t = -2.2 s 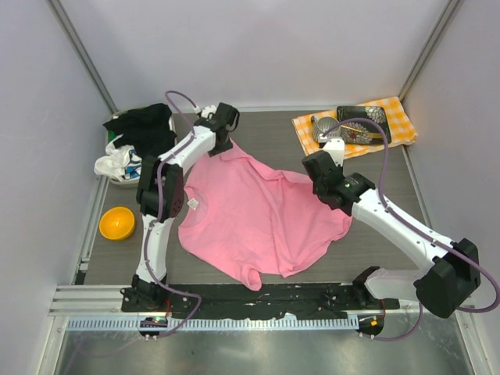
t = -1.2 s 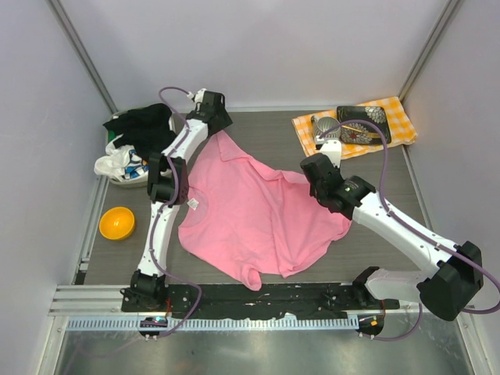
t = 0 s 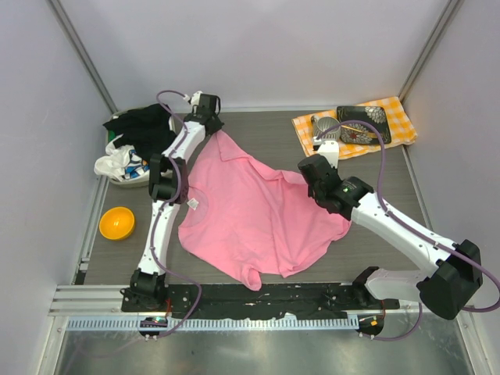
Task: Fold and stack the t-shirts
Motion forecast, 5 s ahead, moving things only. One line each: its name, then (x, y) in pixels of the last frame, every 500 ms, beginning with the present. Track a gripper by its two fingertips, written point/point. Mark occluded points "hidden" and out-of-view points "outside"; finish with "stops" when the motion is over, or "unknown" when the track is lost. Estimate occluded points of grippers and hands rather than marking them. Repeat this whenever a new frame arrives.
pink t-shirt: (253, 213) (247, 201) (234, 188) (234, 237) (236, 270) (240, 258) (250, 245) (259, 231) (254, 217) (261, 164) (266, 153)
robot's left gripper: (217, 128)/(217, 128) (194, 109)/(194, 109) (107, 95)/(107, 95) (41, 177)/(41, 177) (48, 165)/(48, 166) (176, 137)/(176, 137) (194, 137)/(194, 137) (200, 116)/(200, 116) (185, 106)/(185, 106) (174, 71)/(175, 71) (90, 71)/(90, 71)
robot's right gripper: (318, 184)/(318, 184) (317, 156)/(317, 156) (333, 139)/(333, 139) (452, 161)/(452, 161) (426, 150)/(426, 150) (334, 155)/(334, 155) (331, 160)/(331, 160) (342, 153)/(342, 153) (329, 141)/(329, 141) (350, 102)/(350, 102) (425, 103)/(425, 103)

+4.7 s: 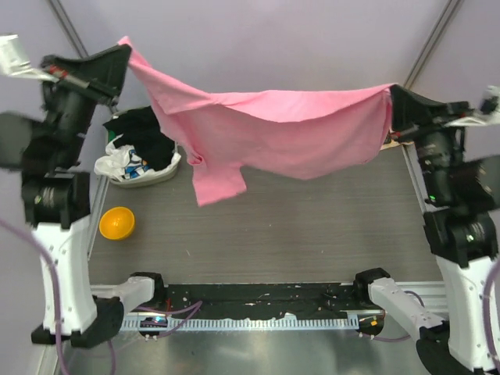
pink t-shirt: (267, 127) (266, 172) (258, 199) (248, 196) (249, 189) (250, 186) (250, 186) (250, 186) (250, 186) (251, 185) (254, 183)
robot's left gripper: (130, 43)/(130, 43) (94, 73)/(94, 73) (156, 55)/(156, 55) (191, 90)/(192, 90) (187, 79)/(199, 69) (180, 97)/(201, 82) (187, 196)/(213, 183) (157, 213)/(182, 195) (154, 217)/(179, 199) stops
robot's right gripper: (393, 83)/(393, 83) (427, 108)/(427, 108) (360, 103)/(360, 103) (330, 132)/(330, 132) (311, 111)/(330, 115) (302, 108)/(330, 113) (271, 203)/(296, 199) (231, 256)/(251, 242) (208, 259)/(225, 249) (204, 256)/(204, 256) (207, 220)/(207, 220)

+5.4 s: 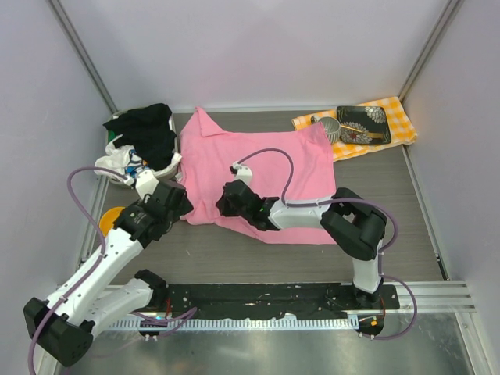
pink t-shirt: (256, 181) (257, 180) (257, 179) (257, 179) (257, 179) (257, 179) (254, 183) (249, 186) stops
robot's left gripper: (159, 219)/(184, 203) (184, 229)/(198, 221) (190, 225)/(200, 219) (198, 215)/(206, 211) (203, 211)/(206, 209) (201, 204)/(201, 204) (179, 219)/(179, 219) (181, 242)/(183, 239) (171, 231)/(190, 212) (210, 221)/(232, 207) (187, 205)/(209, 189)
robot's right gripper: (218, 205)/(218, 205) (226, 202)/(226, 202) (225, 199)/(225, 199) (223, 200)/(223, 200) (222, 200)/(222, 200) (221, 201)/(221, 201) (200, 228)/(224, 222) (246, 224)/(274, 218) (264, 213)/(293, 209) (262, 211)/(289, 206) (215, 249)/(235, 238)

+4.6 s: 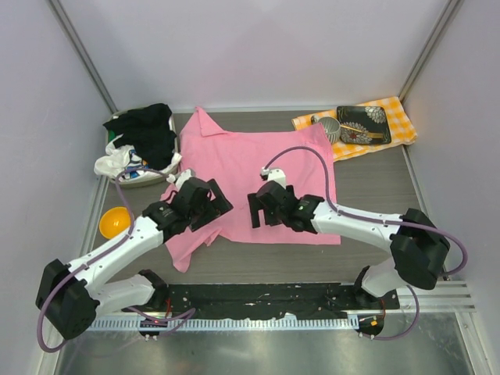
robot's left gripper: (208, 219)/(231, 205) (181, 204)/(203, 188) (175, 205)/(197, 188) (171, 206)/(193, 189) (169, 207)/(191, 191) (169, 206)/(191, 189) (171, 209)/(193, 193) (188, 199)/(211, 187) (198, 201)/(221, 193) (210, 183)/(232, 175) (214, 170)/(238, 162)
robot's right gripper: (253, 219)/(279, 212) (211, 252)/(228, 243) (208, 254)/(221, 249) (204, 246)/(214, 242) (210, 239)/(210, 239) (210, 261)/(210, 261) (219, 240)/(245, 229) (296, 188)/(322, 193) (300, 193)/(324, 200) (311, 177)/(334, 185) (315, 171)/(339, 180)

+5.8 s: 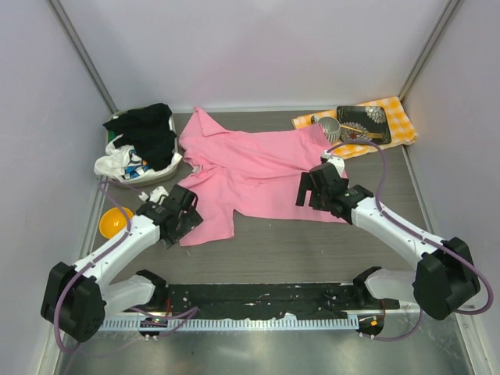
robot's left gripper: (175, 240)/(196, 223) (179, 239)/(194, 226) (177, 241)/(192, 227) (177, 246)/(190, 233) (184, 239)/(185, 238) (185, 233)/(185, 233) (184, 230)/(185, 230) stops
robot's right gripper: (300, 199)/(327, 203) (296, 203)/(323, 206) (293, 206)/(320, 208) (292, 208)/(319, 209) (294, 209)/(320, 211) (317, 203)/(343, 211) (336, 214)/(359, 227) (343, 220)/(355, 228) (343, 216)/(354, 223) stops

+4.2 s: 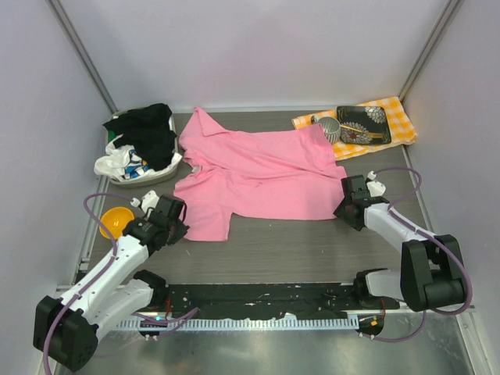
robot's left gripper: (182, 231)/(182, 231) (182, 230)/(182, 230) (182, 231)/(183, 231) (180, 231)/(181, 230) (176, 230)/(176, 229) (169, 236)/(169, 236) (170, 226)/(170, 225) (183, 192)/(183, 192) (189, 171)/(189, 171) (186, 163)/(187, 163) (182, 145)/(202, 128)
robot's right gripper: (341, 216)/(352, 223) (340, 213)/(352, 221) (341, 214)/(352, 221) (347, 212)/(347, 212) (350, 207)/(350, 207) (350, 210)/(350, 211) (350, 203)/(350, 203) (343, 190)/(343, 190) (342, 191)/(343, 191) (342, 185)/(342, 185) (327, 165)/(349, 179)

